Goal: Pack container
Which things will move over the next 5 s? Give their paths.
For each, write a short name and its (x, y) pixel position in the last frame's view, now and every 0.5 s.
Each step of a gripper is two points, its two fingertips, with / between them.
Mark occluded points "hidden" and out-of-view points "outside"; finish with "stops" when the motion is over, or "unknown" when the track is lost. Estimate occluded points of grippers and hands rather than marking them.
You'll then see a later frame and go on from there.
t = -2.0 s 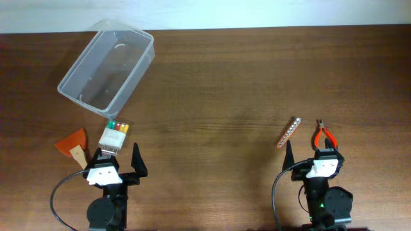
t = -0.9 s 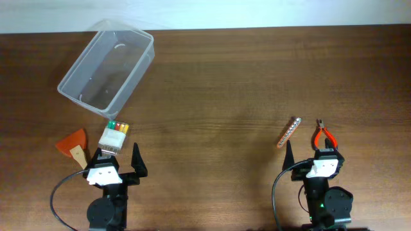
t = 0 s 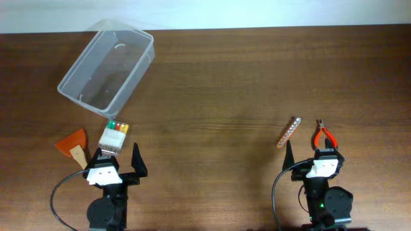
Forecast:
robot's left gripper: (101, 148)/(134, 144) (101, 148)/(134, 144) (101, 148)/(134, 144) (93, 149)/(127, 142) (95, 140)/(131, 136) (97, 60)/(137, 63) (99, 50)/(137, 53) (88, 75)/(121, 70) (79, 90)/(86, 84) (80, 112)/(90, 100) (84, 107)/(92, 95)
robot's right gripper: (290, 142)/(324, 139) (290, 142)/(324, 139) (290, 142)/(324, 139) (289, 141)/(323, 139) (294, 133)/(329, 132) (293, 64)/(332, 62) (284, 43)/(321, 41) (246, 61)/(280, 49) (241, 81)/(265, 69) (250, 81)/(277, 70) (250, 83)/(278, 71)

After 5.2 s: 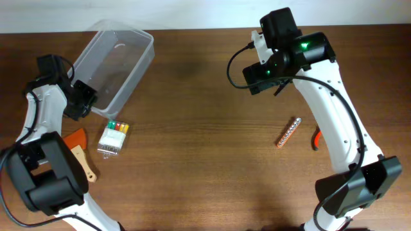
clear plastic container: (107, 69) (119, 66) (149, 60) (188, 67) (196, 87) (201, 95) (199, 96) stops
robot's left gripper: (91, 108)/(95, 102) (94, 105)/(95, 104) (109, 87)/(110, 86) (152, 90)/(153, 90) (148, 102)/(149, 102) (152, 104)/(153, 104) (150, 109)/(151, 109) (146, 108)/(151, 107) (144, 103)/(152, 102) (120, 66)/(143, 60) (84, 75)/(110, 63)
robot's right gripper: (251, 83)/(278, 72) (251, 84)/(278, 72) (256, 82)/(285, 71) (279, 76)/(310, 69) (285, 75)/(317, 69) (285, 75)/(317, 69) (284, 75)/(316, 69) (284, 75)/(316, 69) (283, 75)/(317, 69) (297, 75)/(331, 72) (316, 90)/(343, 96)

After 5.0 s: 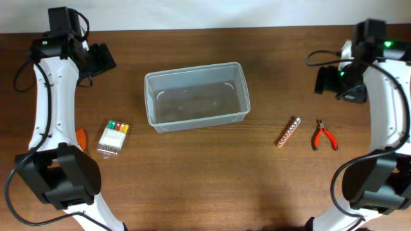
orange rail of metal sockets: (289, 132) (289, 132) (289, 132) (289, 132) (289, 132) (289, 132) (289, 132) (291, 134) (292, 134) (293, 123) (299, 83)
robot's right gripper: (316, 90)/(343, 96) (298, 108)/(321, 116) (281, 109)/(303, 118) (283, 113)/(302, 123) (282, 126)/(301, 136) (281, 129)/(300, 138) (281, 131)/(299, 140) (285, 134)/(295, 140) (287, 136)/(292, 138) (289, 129)/(291, 130) (298, 83)/(301, 84)

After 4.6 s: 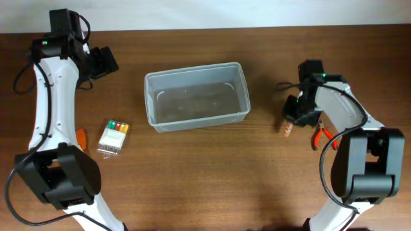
orange rail of metal sockets: (293, 119) (301, 74) (247, 77) (228, 88) (219, 98) (215, 105) stops
robot's right gripper: (290, 122)/(292, 123) (296, 76)/(299, 76) (245, 79)/(248, 78) (224, 88)/(227, 86) (219, 99)/(222, 97) (216, 103)/(224, 97) (240, 80)/(256, 74) (304, 80)/(324, 80) (312, 84)/(334, 84) (317, 122)/(337, 125) (316, 133)/(334, 137)

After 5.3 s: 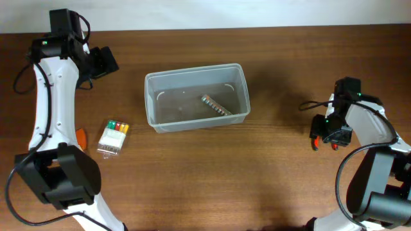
red-handled pliers: (324, 135) (324, 135) (324, 135) (324, 135) (330, 125) (339, 107) (309, 101) (270, 98) (231, 96) (225, 99) (225, 100)
robot's right gripper: (313, 137)/(331, 141) (311, 139)/(328, 144) (309, 139)/(326, 145) (312, 139)/(319, 142) (315, 140)/(316, 141) (325, 118)/(326, 118) (312, 73)/(313, 73) (235, 81)/(237, 81) (222, 96)/(224, 96) (218, 107)/(227, 102) (216, 87)/(229, 80)

